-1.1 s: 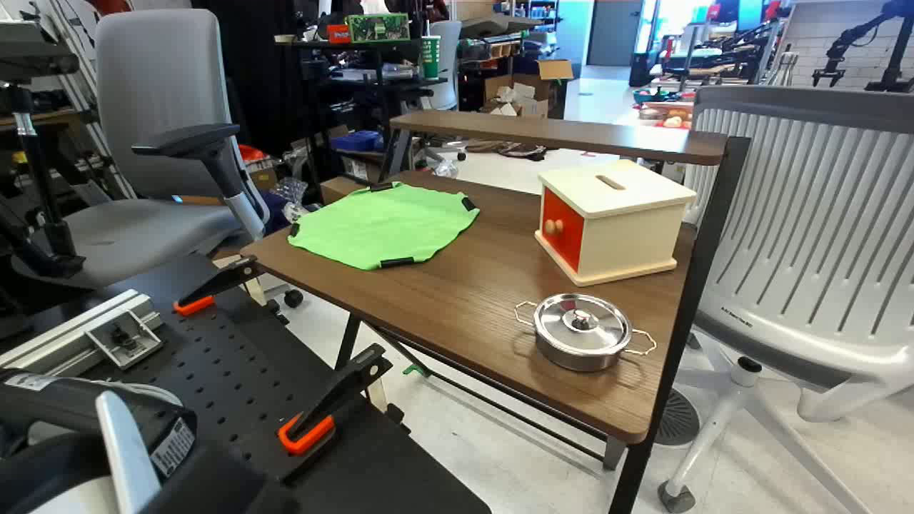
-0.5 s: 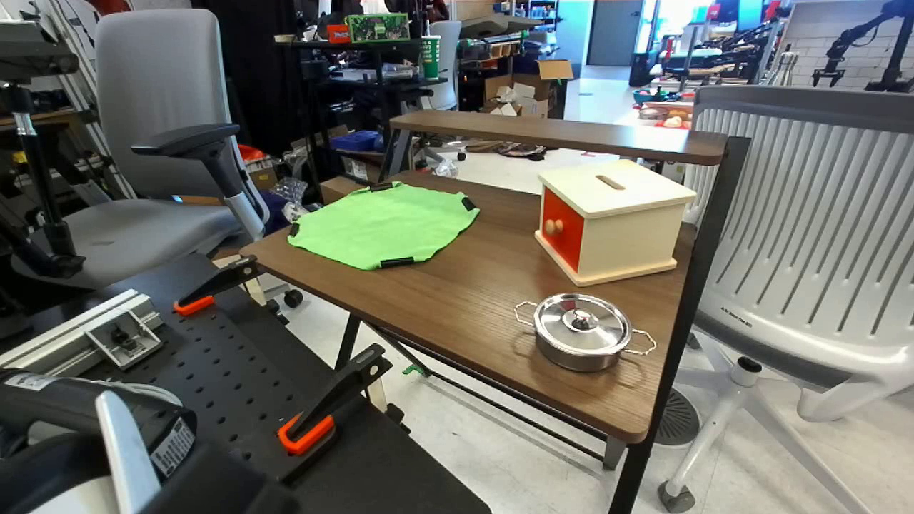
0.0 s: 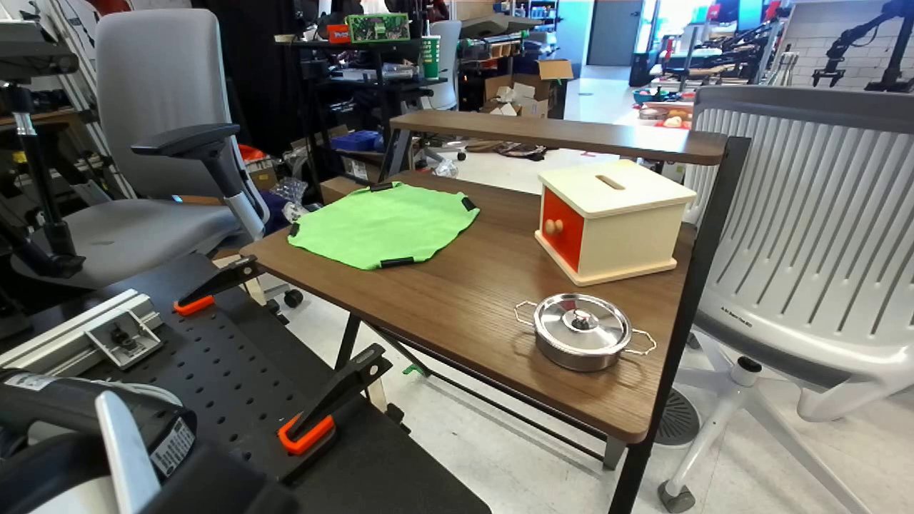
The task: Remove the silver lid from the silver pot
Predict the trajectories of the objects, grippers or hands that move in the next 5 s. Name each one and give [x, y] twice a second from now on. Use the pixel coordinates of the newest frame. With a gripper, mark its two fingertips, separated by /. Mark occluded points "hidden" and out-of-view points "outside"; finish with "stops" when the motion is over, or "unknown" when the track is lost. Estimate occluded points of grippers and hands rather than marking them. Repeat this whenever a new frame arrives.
gripper: outside outside [349, 21]/[345, 14] [392, 93]/[401, 71] [462, 190]/[481, 146] [531, 239]/[551, 191] [563, 276]/[577, 231] [560, 304]/[572, 259] [554, 329]/[568, 282] [575, 340]/[588, 292] [582, 345]/[589, 312]

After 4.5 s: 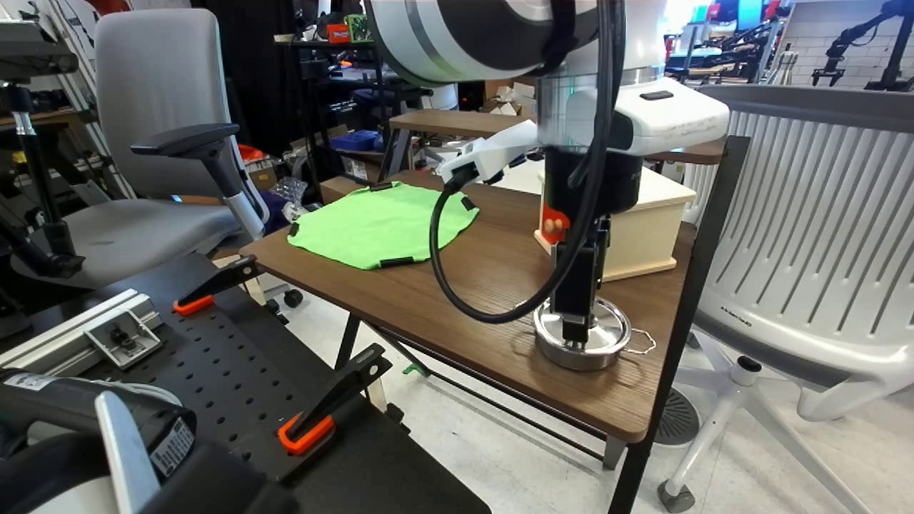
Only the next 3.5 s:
silver pot lid: [581, 323] [585, 323] [588, 320] [572, 284] [506, 239] [454, 263] [463, 283] [472, 304]
gripper: [576, 340]/[589, 292] [582, 345]/[589, 313] [590, 328]/[591, 317] [585, 286]/[586, 276] [504, 234]/[503, 226] [455, 268]/[455, 261] [458, 310]/[457, 302] [478, 314]/[477, 306]

